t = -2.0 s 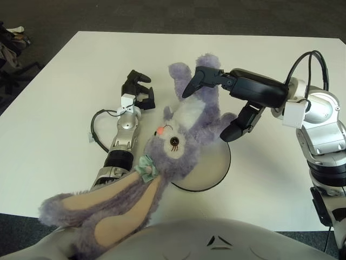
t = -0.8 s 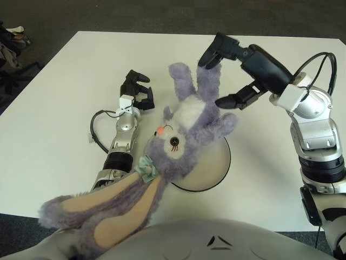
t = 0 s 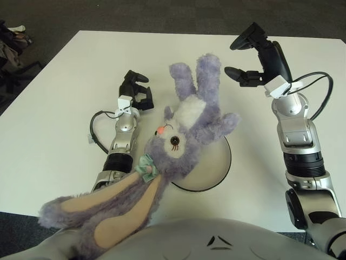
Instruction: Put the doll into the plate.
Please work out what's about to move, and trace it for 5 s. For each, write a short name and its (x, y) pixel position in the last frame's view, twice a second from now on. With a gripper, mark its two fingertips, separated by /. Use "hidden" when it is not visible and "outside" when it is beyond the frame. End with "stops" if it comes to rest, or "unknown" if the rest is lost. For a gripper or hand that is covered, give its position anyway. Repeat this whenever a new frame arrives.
purple plush rabbit doll: (161, 156) (161, 156) (161, 156) (161, 155) (162, 152) (160, 147) (158, 140) (157, 136) (158, 138) (158, 140) (159, 143)
left gripper: (149, 87)/(149, 81) (148, 86)/(148, 80) (147, 84)/(147, 79) (146, 83)/(145, 78) (151, 74)/(151, 69) (156, 68)/(156, 63) (161, 59)/(162, 55) (165, 53)/(165, 50) (165, 54)/(165, 50) (164, 56)/(164, 52) (162, 57)/(163, 53)
right gripper: (225, 69)/(230, 48) (229, 68)/(236, 48) (233, 67)/(241, 47) (237, 66)/(247, 47) (246, 64)/(254, 53) (251, 63)/(255, 56) (251, 55)/(253, 53) (255, 50)/(255, 54) (254, 56)/(255, 59) (251, 64)/(256, 64) (248, 70)/(256, 68)

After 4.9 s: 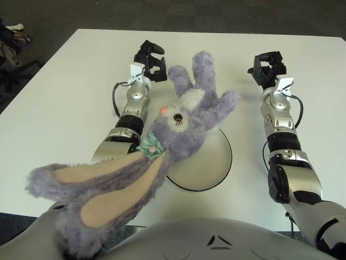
purple plush rabbit doll: (159, 142) (157, 146) (156, 149) (156, 151) (156, 152) (162, 153) (174, 155) (177, 156) (180, 157) stops
left gripper: (163, 57)/(164, 53) (156, 59)/(160, 54) (137, 63)/(141, 55) (129, 67)/(132, 60) (108, 63)/(110, 56) (85, 52)/(86, 43) (73, 48)/(74, 38) (73, 47)/(74, 37) (73, 46)/(74, 36) (97, 50)/(98, 40) (135, 56)/(138, 48)

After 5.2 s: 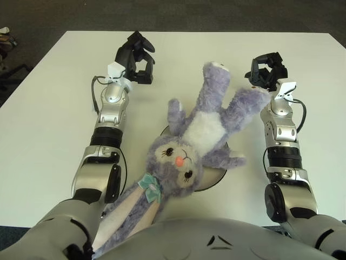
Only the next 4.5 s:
left gripper: (151, 59)/(154, 51) (162, 61)/(165, 54) (161, 63)/(164, 57) (161, 66)/(163, 61) (159, 69)/(161, 65) (157, 70)/(159, 66) (155, 71)/(156, 67) (152, 72)/(153, 69) (149, 74)/(151, 71) (148, 75)/(149, 71)
right gripper: (245, 76)/(254, 74) (244, 79)/(252, 76) (242, 79)/(250, 76) (240, 80)/(249, 77) (242, 82)/(249, 79) (242, 83)/(249, 80) (242, 83)/(248, 81) (242, 84)/(248, 80) (243, 87)/(246, 79) (243, 89)/(245, 77)

